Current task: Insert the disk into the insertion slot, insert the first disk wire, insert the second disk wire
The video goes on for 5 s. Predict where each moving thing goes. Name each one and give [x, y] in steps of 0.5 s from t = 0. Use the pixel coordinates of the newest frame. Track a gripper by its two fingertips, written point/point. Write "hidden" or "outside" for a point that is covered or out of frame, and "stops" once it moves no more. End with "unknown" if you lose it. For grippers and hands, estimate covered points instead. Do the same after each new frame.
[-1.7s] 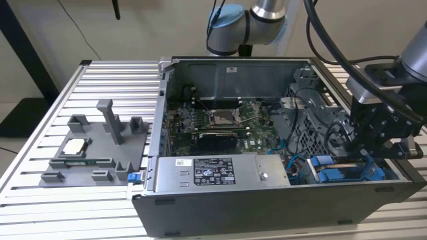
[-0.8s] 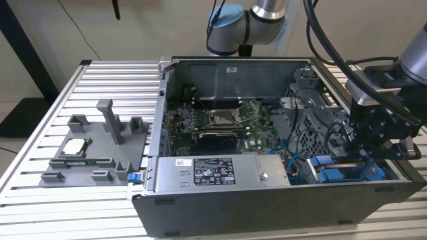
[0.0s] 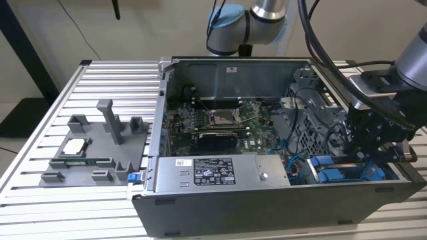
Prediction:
black disk wire with connector: [342, 144] [344, 141] [347, 137] [349, 134] [351, 133] [352, 132] stops
gripper: [350, 154]/[353, 159] [352, 149]/[357, 157] [357, 142]/[362, 150] [362, 136]/[367, 144] [364, 133]/[369, 141] [366, 130]/[372, 138] [369, 126]/[375, 134] [369, 126]/[375, 134] [370, 126]/[376, 133] [374, 125]/[381, 133] [380, 125]/[386, 133]

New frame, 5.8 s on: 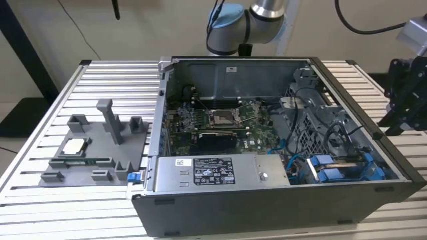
gripper: [386, 125]/[392, 133] [386, 125]/[393, 133] [386, 126]/[393, 133] [386, 127]/[393, 135] [385, 129]/[392, 137] [383, 130]/[389, 137] [381, 130]/[388, 137] [381, 129]/[387, 137] [381, 129]/[386, 137] [378, 129]/[384, 137] [375, 130]/[380, 137]

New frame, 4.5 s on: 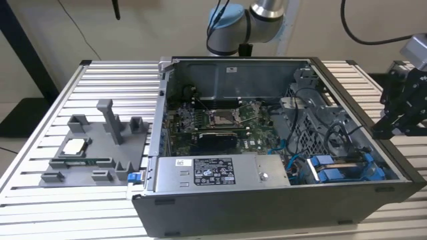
gripper: [378, 129]/[384, 137] [375, 130]/[380, 137] [372, 130]/[377, 137] [372, 129]/[377, 137] [373, 132]/[376, 135] [374, 132]/[376, 135] [373, 132]/[375, 135] [374, 131]/[376, 134] [373, 130]/[375, 133] [373, 128]/[375, 131] [373, 126]/[375, 129]

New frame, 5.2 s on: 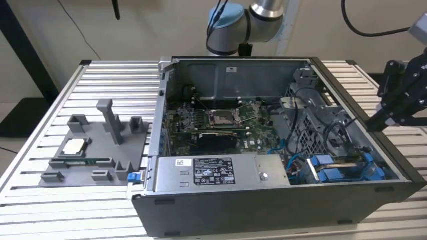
black disk wire with connector: [349, 123] [345, 122] [340, 122] [334, 124] [329, 125] [326, 125] [326, 126] stops
gripper: [373, 125]/[375, 128] [370, 123]/[372, 126] [361, 124]/[363, 127] [350, 124]/[352, 127] [341, 125]/[342, 128] [340, 125]/[341, 128] [340, 125]/[342, 128] [340, 127]/[342, 130] stops

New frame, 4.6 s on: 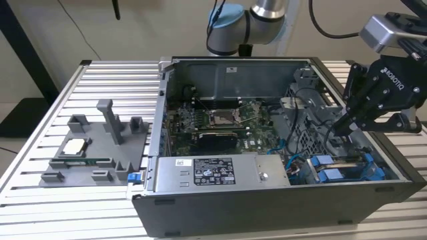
gripper: [340, 129]/[341, 132] [339, 129]/[341, 133] [339, 131]/[341, 134] [338, 132]/[340, 135] [338, 132]/[340, 136] [338, 133]/[340, 137] [338, 134]/[339, 137] [337, 134]/[339, 137] [338, 137]/[340, 140] [339, 141]/[341, 144] [341, 145]/[343, 148]

